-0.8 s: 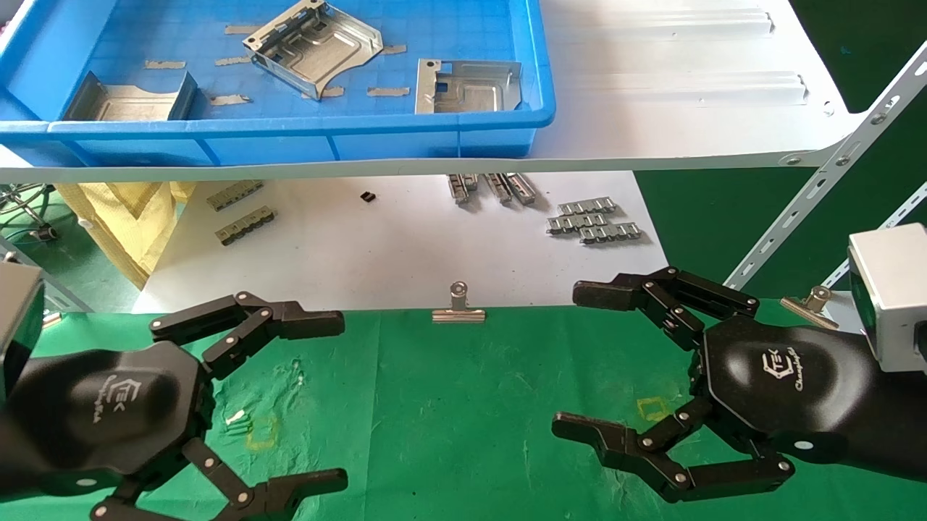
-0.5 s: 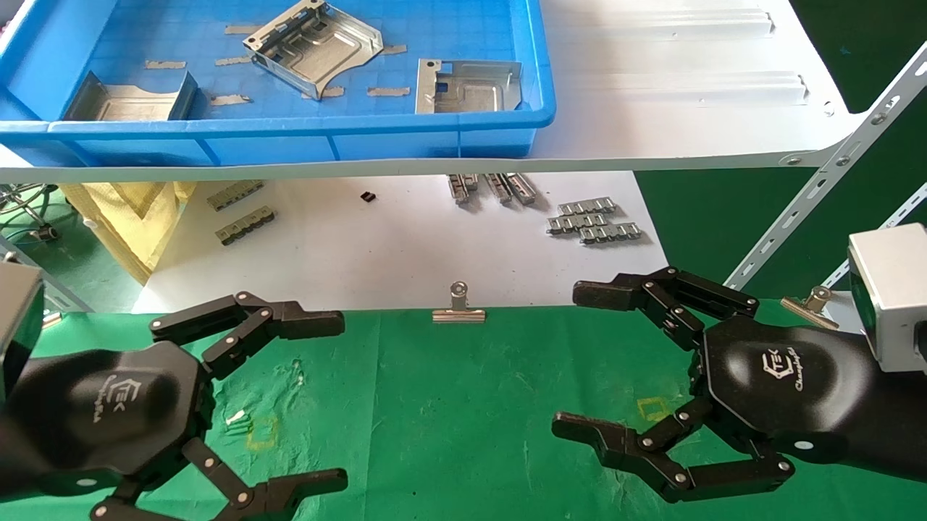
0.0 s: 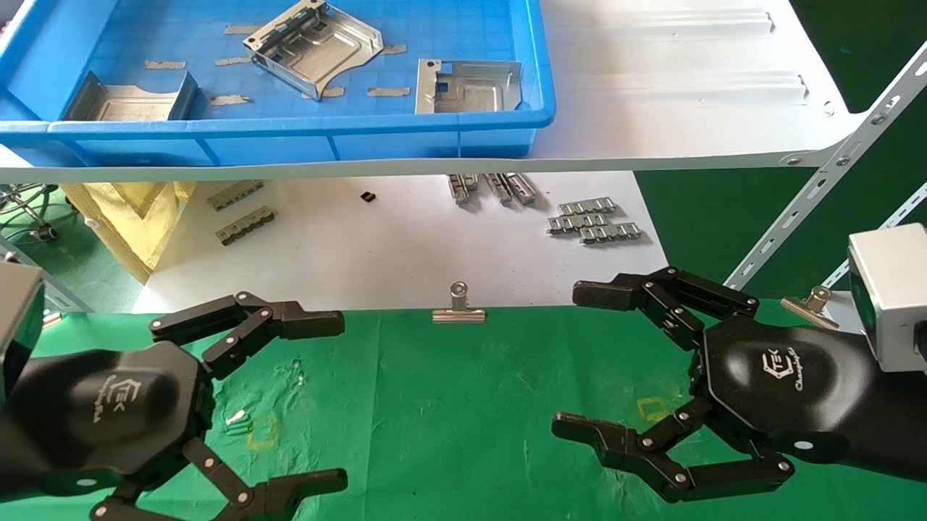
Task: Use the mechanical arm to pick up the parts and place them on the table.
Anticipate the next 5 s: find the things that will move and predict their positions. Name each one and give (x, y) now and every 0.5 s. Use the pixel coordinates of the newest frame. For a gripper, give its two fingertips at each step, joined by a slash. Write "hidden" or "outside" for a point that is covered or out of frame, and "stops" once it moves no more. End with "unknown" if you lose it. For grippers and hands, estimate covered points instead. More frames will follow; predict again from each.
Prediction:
stamped metal bracket: (314, 46) (314, 46) (314, 46) (314, 46) (314, 46) (314, 46) (314, 46) (315, 46) (315, 43) (330, 35) (350, 25)
robot's left gripper: (362, 466)/(357, 336) (362, 466)/(357, 336) (362, 466)/(357, 336) (362, 466)/(357, 336) (362, 466)/(357, 336) (365, 416)/(356, 298) (377, 104)/(336, 47) (340, 32)/outside (328, 33)/(282, 7) (327, 25)/(301, 11) outside
robot's right gripper: (635, 399)/(637, 295) (635, 398)/(636, 295) (626, 385)/(628, 302) (614, 360)/(617, 319) (612, 344)/(612, 333) (612, 341)/(612, 336) (612, 341)/(612, 336) (612, 341)/(612, 336) (612, 347)/(613, 330) (617, 367)/(619, 314) (630, 391)/(632, 299)

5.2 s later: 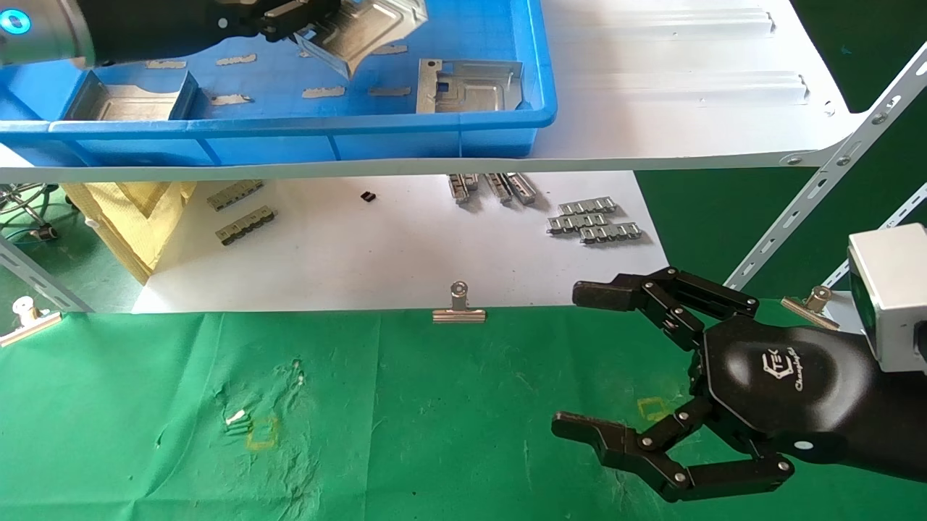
stamped metal bracket: (358, 22) (387, 111) (345, 283) (295, 436) (288, 434) (280, 431) stops
robot's left gripper: outside (401, 64)/(397, 53) (366, 295)/(366, 283) (321, 395)/(323, 385) (304, 384)/(306, 370) (317, 344)/(313, 311) (319, 349)/(308, 291) (331, 349)/(317, 279) (343, 355)/(328, 276) (353, 385)/(340, 291) (361, 460)/(356, 333)

